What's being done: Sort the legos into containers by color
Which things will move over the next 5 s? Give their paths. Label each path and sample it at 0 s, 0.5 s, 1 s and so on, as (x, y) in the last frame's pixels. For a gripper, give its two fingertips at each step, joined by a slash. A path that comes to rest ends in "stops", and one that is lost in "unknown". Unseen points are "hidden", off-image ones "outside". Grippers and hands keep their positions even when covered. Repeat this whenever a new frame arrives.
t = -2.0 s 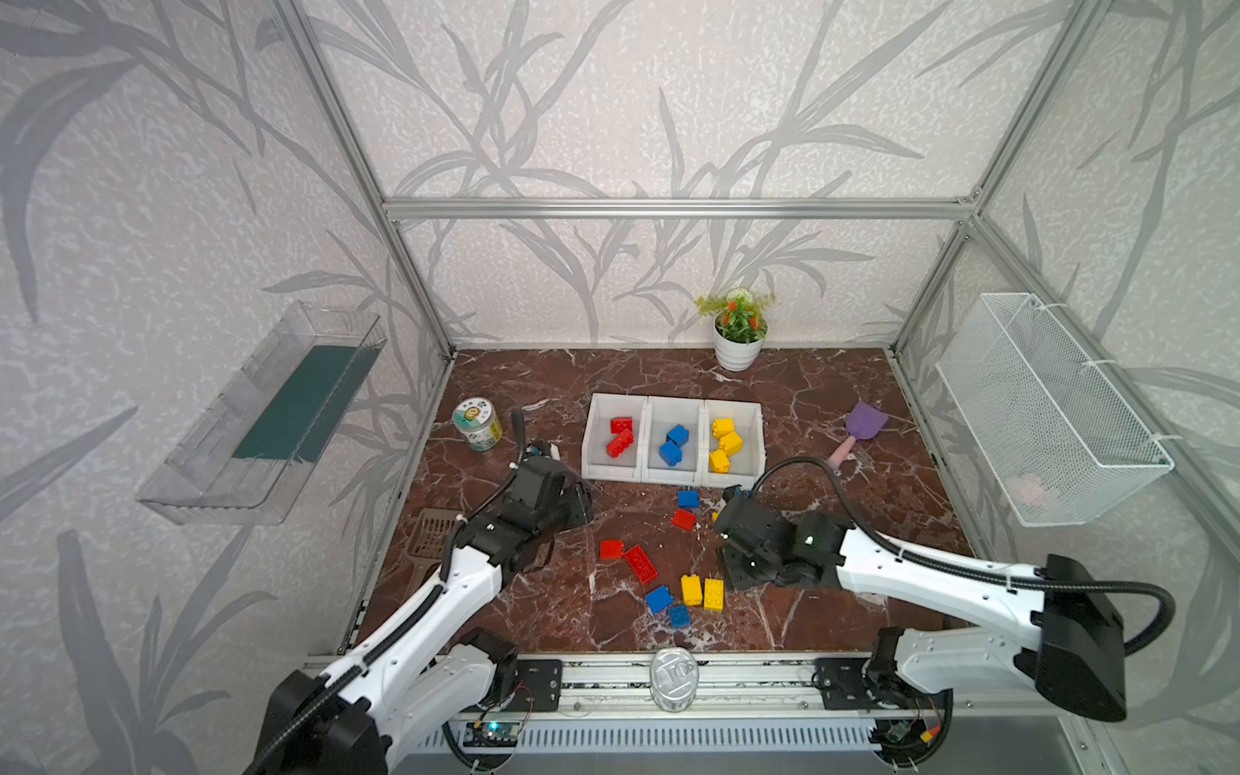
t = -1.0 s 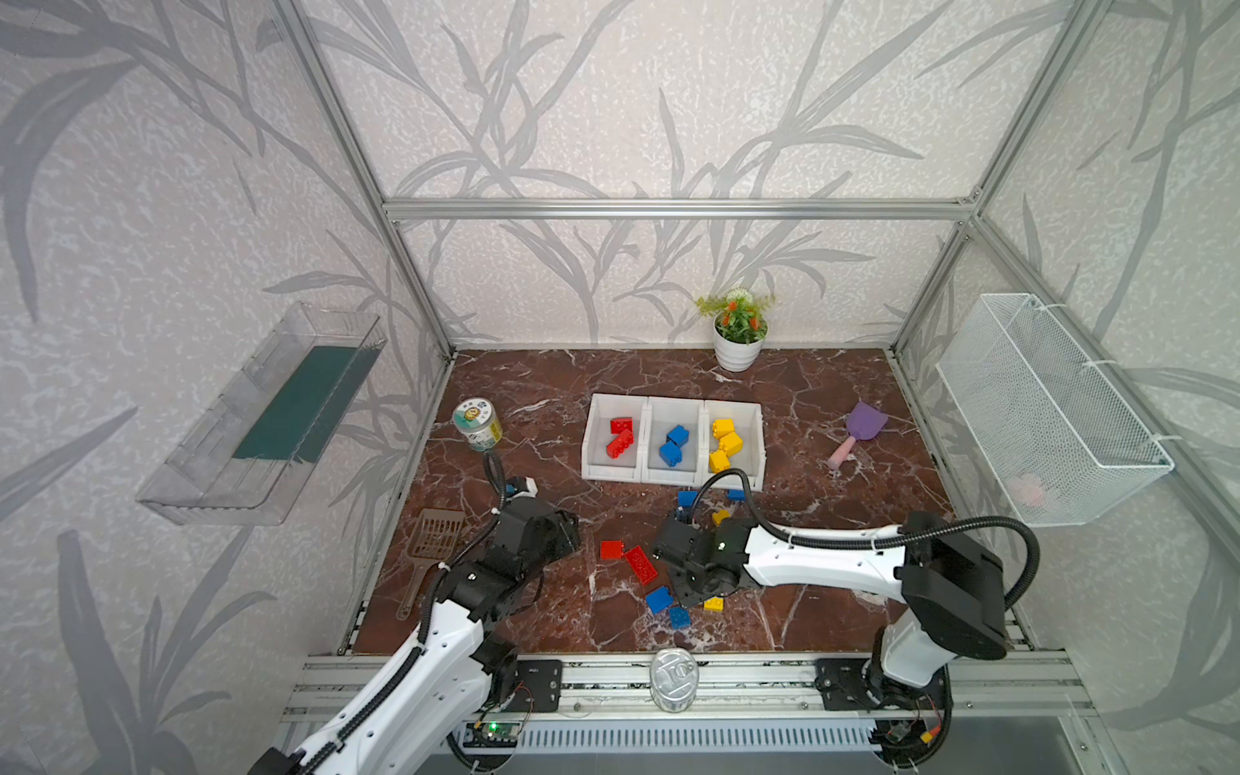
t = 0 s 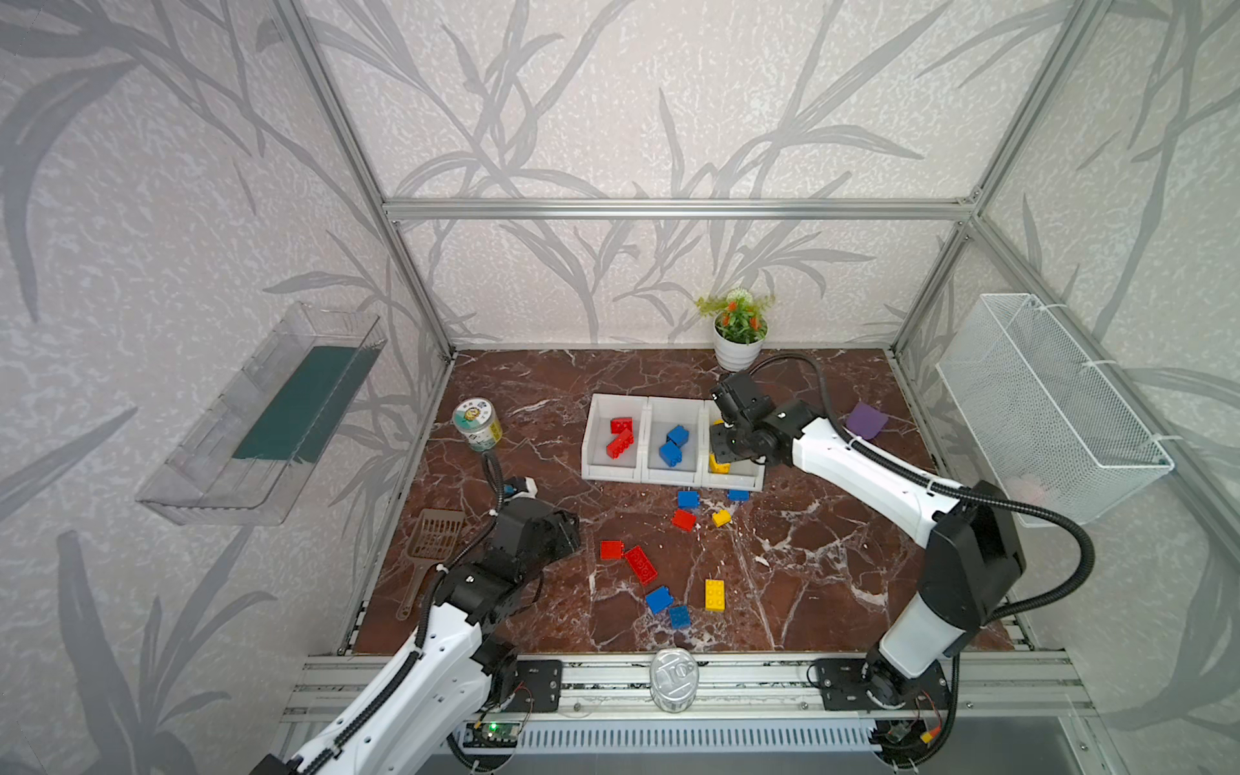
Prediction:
long red lego brick: (641, 564) (641, 564) (641, 564) (641, 564) (641, 564) (641, 564) hidden hidden hidden hidden (622, 453)
robot's left gripper: (553, 529)/(577, 518) (555, 533)/(578, 522) (563, 543)/(586, 533) (589, 565)/(614, 560) (618, 560)/(644, 556) (646, 551)/(674, 552) (651, 558)/(669, 562) (656, 512)/(670, 516) (614, 435)/(627, 435) (611, 439)/(635, 438) (604, 465)/(629, 462)
robot's right gripper: (718, 444)/(734, 441) (725, 443)/(750, 439) (730, 452)/(762, 448) (758, 520)/(792, 517) (760, 533)/(794, 533) (762, 538)/(796, 539) (763, 539)/(797, 540) (770, 538)/(804, 540) (779, 538)/(813, 540) (785, 541)/(821, 543) (777, 552)/(812, 553)

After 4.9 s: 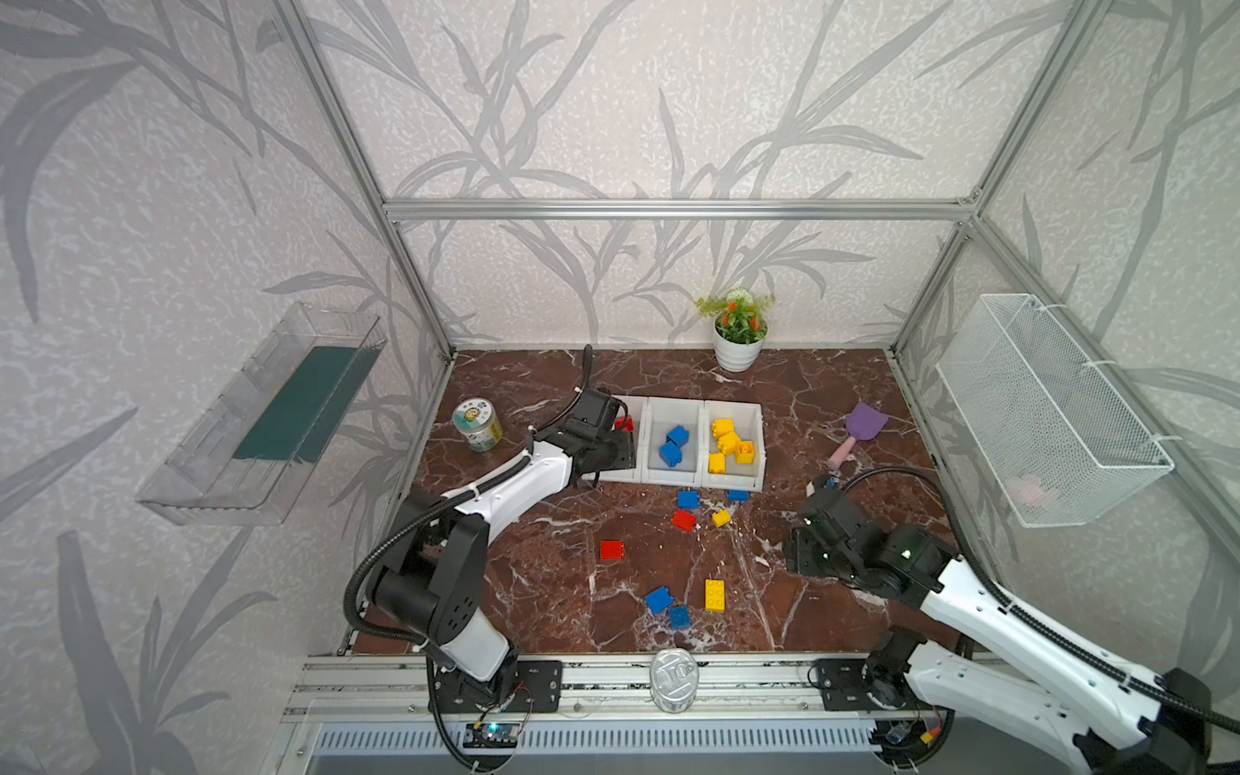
yellow lego brick: (713, 595) (713, 595) hidden hidden hidden hidden hidden (740, 463) stops
robot's left gripper: (608, 452)/(633, 450) (580, 501)/(606, 495) (573, 512)/(599, 504) (574, 516)/(599, 507) (567, 526)/(592, 515) (561, 542)/(586, 531) (570, 551)/(597, 540) (599, 543)/(630, 541) (601, 546)/(631, 548) (610, 546)/(630, 549) (617, 460)/(637, 460)
robot's right gripper: (783, 546)/(819, 549) (723, 594)/(757, 585) (705, 602)/(730, 595) (718, 548)/(735, 546) (731, 454)/(747, 452) (718, 455)/(747, 452) (736, 474)/(768, 473) (764, 536)/(798, 539) (769, 542)/(804, 547) stops

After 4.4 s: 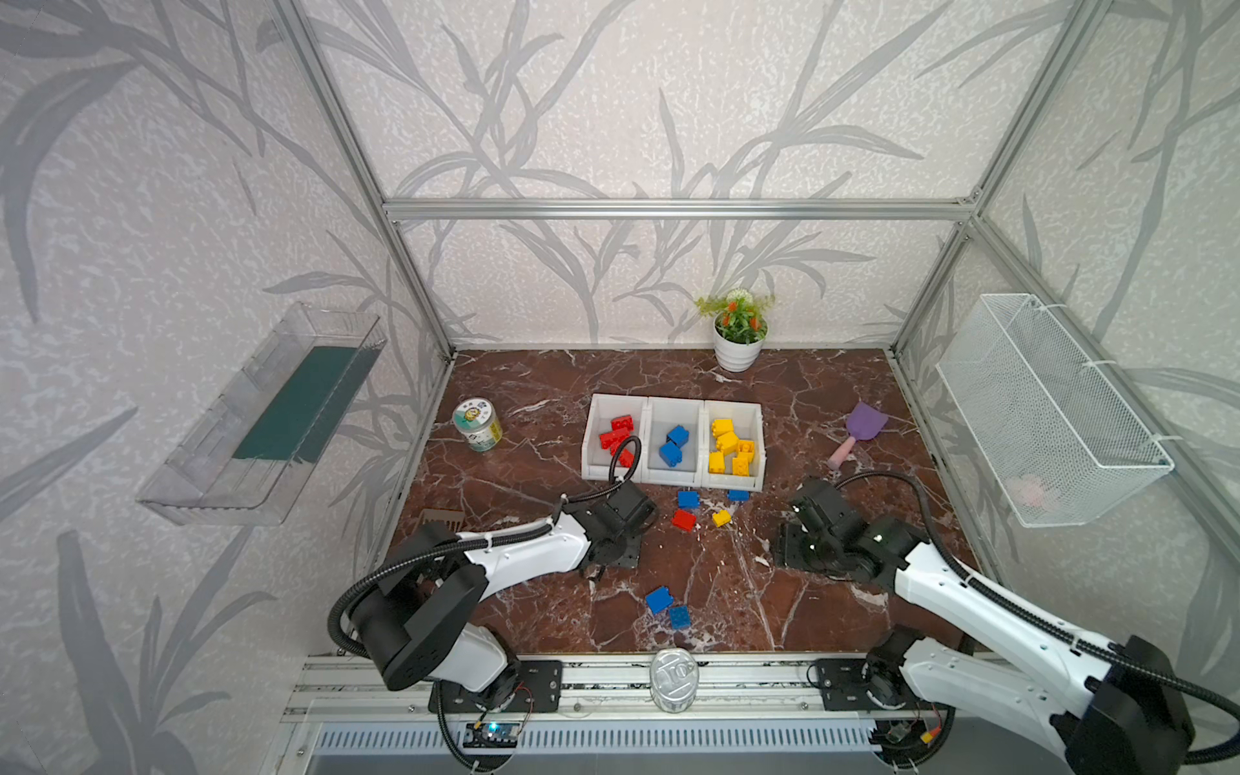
robot's left gripper: (610, 546)/(630, 549) (620, 494)/(640, 496) (609, 432)/(627, 432) (598, 433)/(629, 433) (582, 474)/(613, 470) (564, 513)/(595, 504) (555, 526)/(584, 514) (556, 534)/(585, 522) stops
robot's right gripper: (771, 547)/(805, 553) (774, 547)/(808, 554) (783, 547)/(817, 555) (785, 550)/(820, 557) (783, 555)/(818, 562) (750, 562)/(785, 562) (678, 536)/(709, 529) (666, 526)/(698, 521) (664, 518)/(691, 517) (669, 518)/(690, 517) (641, 483)/(662, 478)

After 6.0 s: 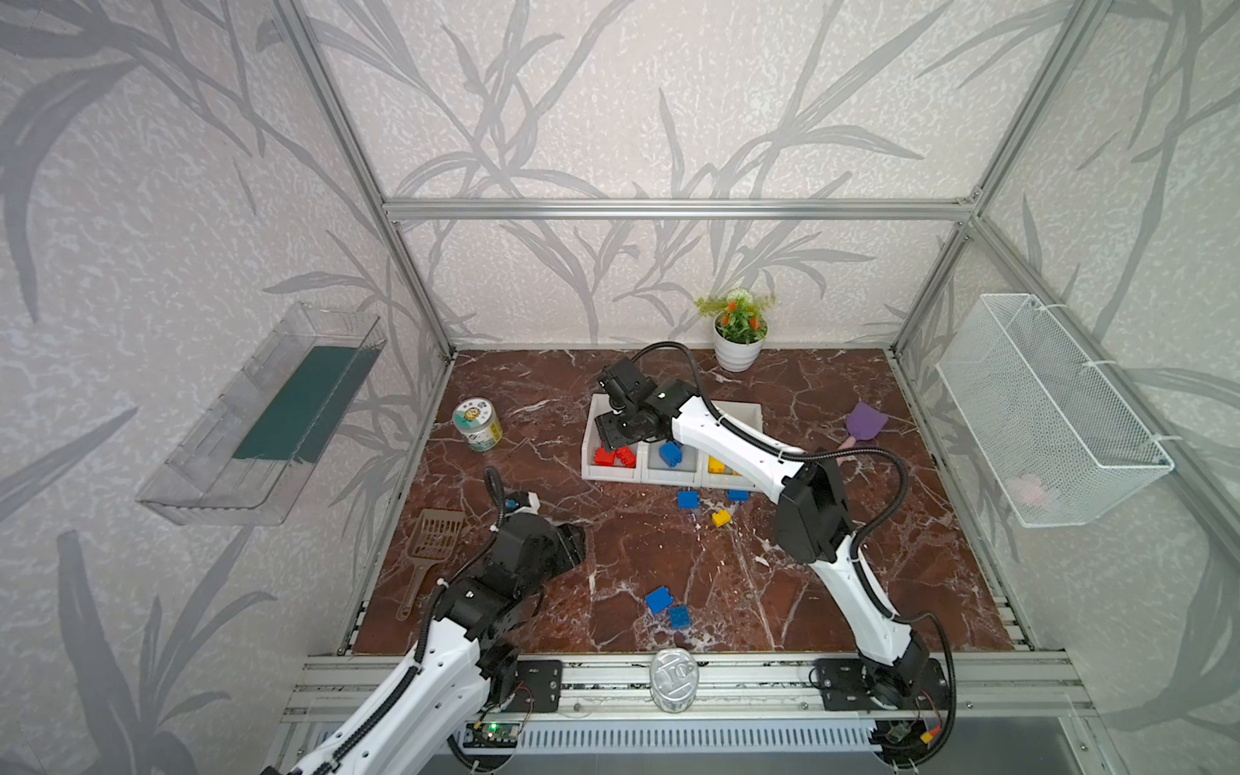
robot's left gripper: (556, 545)/(583, 532) (564, 551)/(592, 539) (587, 568)/(617, 564) (609, 569)/(640, 572) (640, 582)/(669, 596) (656, 588)/(678, 602) (640, 586)/(663, 600) (630, 590)/(646, 600) (634, 556)/(648, 563) (658, 436)/(672, 439) (661, 421)/(685, 425)
robot's right gripper: (600, 436)/(629, 426) (664, 474)/(696, 464) (740, 534)/(775, 532) (750, 537)/(785, 537) (753, 544)/(788, 544) (755, 545)/(790, 547) (755, 546)/(790, 548) (755, 545)/(790, 547) (757, 544)/(793, 546) (766, 547)/(801, 549) (768, 553)/(804, 555)

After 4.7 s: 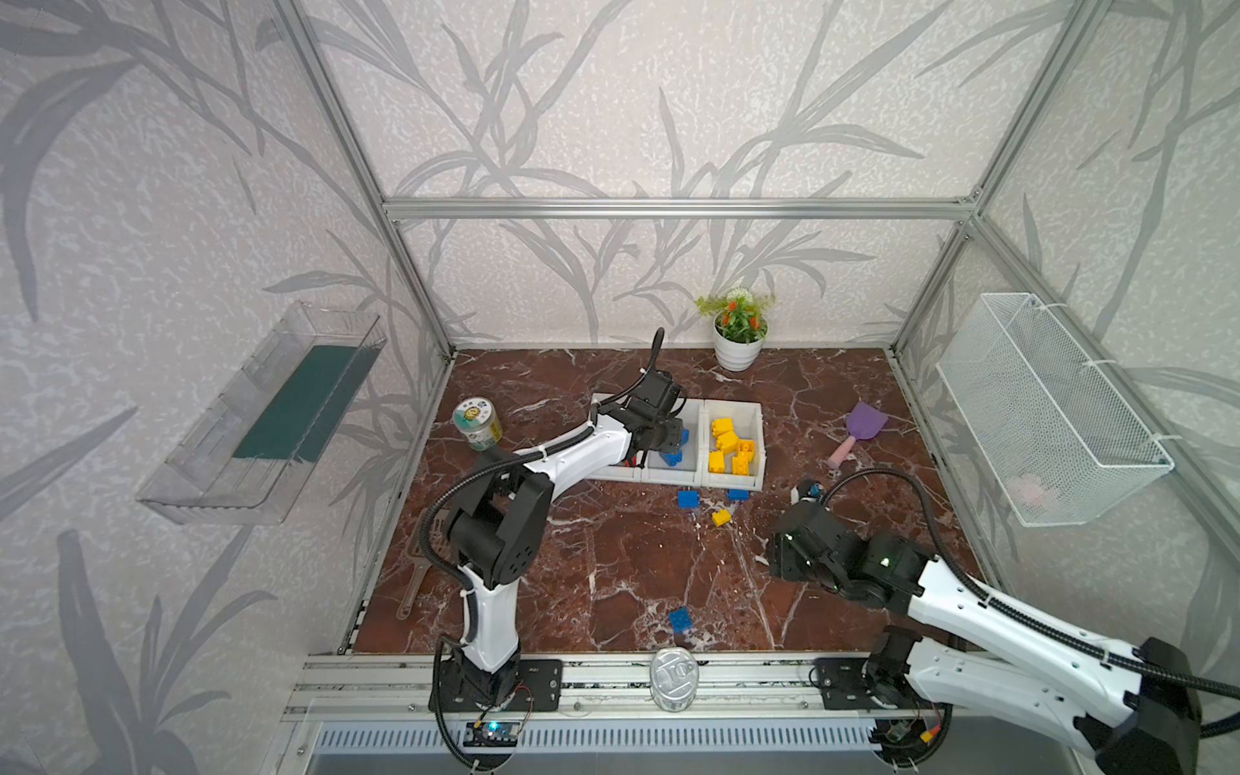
square blue lego brick: (678, 618) (678, 618) (678, 618) (678, 618) (678, 618) (678, 618) (678, 622) (678, 620) (680, 575) (673, 532) (667, 500)
robot's left gripper: (659, 432)/(673, 434) (659, 420)/(687, 425) (623, 434)/(653, 436) (570, 486)/(603, 483) (553, 516)/(585, 510) (554, 518)/(587, 511) (556, 517)/(588, 511) (556, 518)/(587, 512) (555, 519)/(587, 513) (562, 522)/(593, 516) (572, 531)/(602, 525)
robot's right gripper: (767, 549)/(803, 551) (768, 554)/(804, 555) (763, 557)/(799, 558) (728, 565)/(764, 559) (661, 600)/(695, 583) (664, 624)/(697, 605) (663, 632)/(691, 616) (667, 623)/(685, 613) (673, 581)/(689, 573) (660, 449)/(676, 444) (653, 443)/(679, 435)

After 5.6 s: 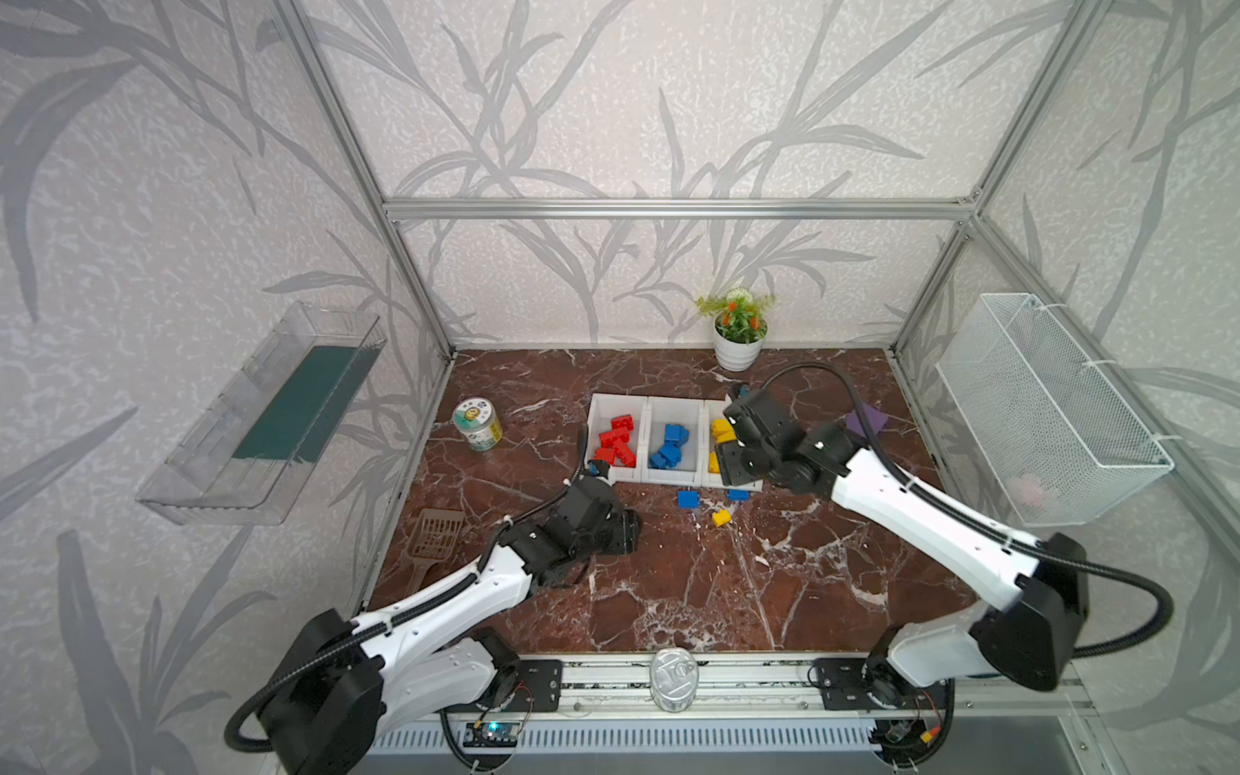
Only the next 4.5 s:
square blue lego brick: (688, 498) (688, 498) hidden hidden hidden hidden (678, 461) stops
robot's left gripper: (610, 523)/(642, 524) (662, 507)/(694, 511) (673, 499)/(705, 505) (681, 496)/(702, 501) (682, 497)/(700, 501) (675, 439)/(694, 442) (665, 436)/(691, 441) (629, 456)/(658, 458) (567, 508)/(598, 504) (553, 521)/(583, 515)
robot's right gripper: (720, 459)/(755, 450) (786, 526)/(824, 524) (798, 538)/(837, 540) (802, 545)/(841, 548) (805, 546)/(844, 550) (807, 546)/(846, 550) (814, 551)/(853, 556) (792, 542)/(830, 544) (736, 504)/(770, 504) (719, 499)/(751, 500)

